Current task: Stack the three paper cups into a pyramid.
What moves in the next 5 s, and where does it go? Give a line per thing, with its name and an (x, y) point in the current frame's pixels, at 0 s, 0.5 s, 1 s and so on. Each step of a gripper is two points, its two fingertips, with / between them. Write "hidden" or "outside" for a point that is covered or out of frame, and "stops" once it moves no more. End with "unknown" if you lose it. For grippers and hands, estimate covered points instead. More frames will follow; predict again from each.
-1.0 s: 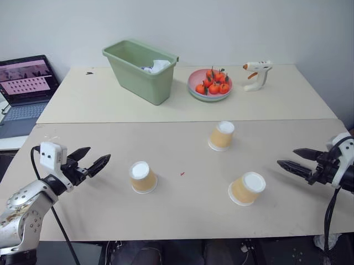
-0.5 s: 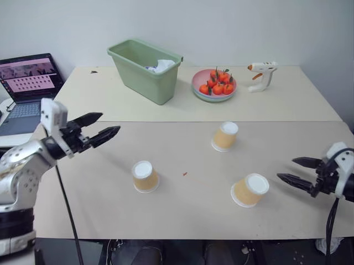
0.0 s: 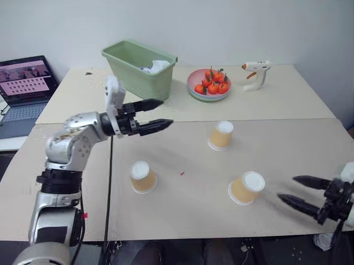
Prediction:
tan and white paper cup: (246, 188) (246, 188) (242, 185) (215, 162) (174, 151) (166, 156) (166, 156) (165, 156) (165, 156) (163, 156) (162, 156)
tan and white paper cup: (221, 136) (221, 136) (220, 136) (217, 135) hidden (216, 134) (216, 134) (213, 133) (213, 133) (206, 139) (197, 151)
tan and white paper cup: (143, 177) (143, 177) (143, 178) (140, 178) (139, 178) (137, 179) (138, 178) (136, 179) stops
left gripper: (164, 102)/(174, 121) (168, 111)/(176, 131) (160, 114)/(169, 134) (145, 128)/(153, 148) (126, 127)/(137, 148) (122, 125)/(135, 146) (141, 124)/(149, 147) (144, 129)/(149, 152) (136, 131)/(144, 154) (128, 133)/(138, 155) (125, 133)/(136, 155)
right gripper: (292, 178)/(277, 195) (268, 178)/(253, 195) (251, 173)/(237, 188) (223, 151)/(213, 166) (180, 138)/(173, 156) (174, 142)/(168, 162) (207, 151)/(202, 168) (239, 123)/(225, 138) (221, 121)/(209, 134) (209, 124)/(200, 137) (201, 136)/(194, 151)

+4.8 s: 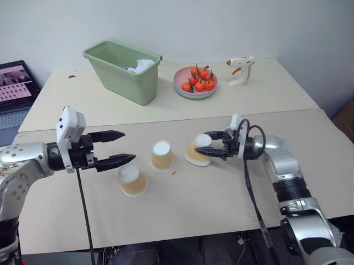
tan and white paper cup: (199, 150) (194, 153) (190, 156) (188, 158) (188, 158) (188, 158) (189, 159) (191, 159) stops
tan and white paper cup: (133, 181) (134, 179) (134, 178) (135, 178) (135, 178) (136, 178) (137, 177) (139, 176) (140, 169) (148, 136) (166, 127)
left gripper: (125, 134)/(136, 156) (125, 132)/(136, 154) (125, 131)/(137, 151) (125, 132)/(136, 152) (117, 148)/(129, 168) (109, 164)/(121, 185) (116, 172)/(127, 192) (127, 165)/(138, 184) (136, 155)/(147, 171) (143, 124)/(155, 140) (161, 114)/(171, 131)
right gripper: (202, 134)/(194, 149) (201, 138)/(194, 154) (199, 142)/(195, 158) (204, 144)/(200, 161) (212, 145)/(209, 164) (221, 146)/(218, 167) (223, 146)/(220, 168) stops

